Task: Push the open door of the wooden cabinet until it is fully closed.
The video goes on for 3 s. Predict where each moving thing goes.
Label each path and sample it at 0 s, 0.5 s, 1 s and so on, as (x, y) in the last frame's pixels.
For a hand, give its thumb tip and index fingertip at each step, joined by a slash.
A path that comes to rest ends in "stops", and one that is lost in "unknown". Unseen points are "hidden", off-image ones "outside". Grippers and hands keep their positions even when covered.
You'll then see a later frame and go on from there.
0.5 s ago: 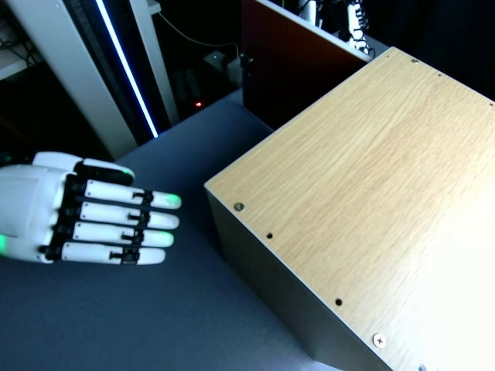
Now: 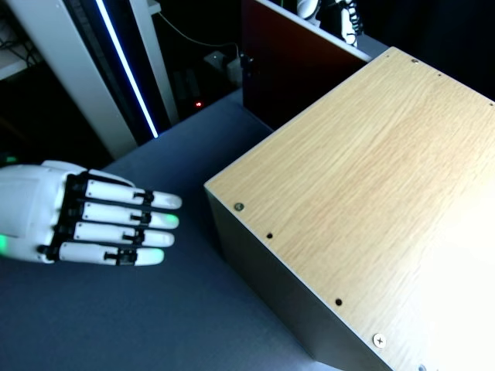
red-brown cabinet door: (297, 79) (288, 85) (278, 92) (271, 106) (264, 119) (262, 136) hidden
right white robot hand: (304, 17)/(352, 48) (293, 27)/(337, 57) (284, 38)/(324, 67) (283, 48)/(320, 76) (281, 59)/(316, 85) (278, 66)/(310, 96) (278, 77)/(307, 110)

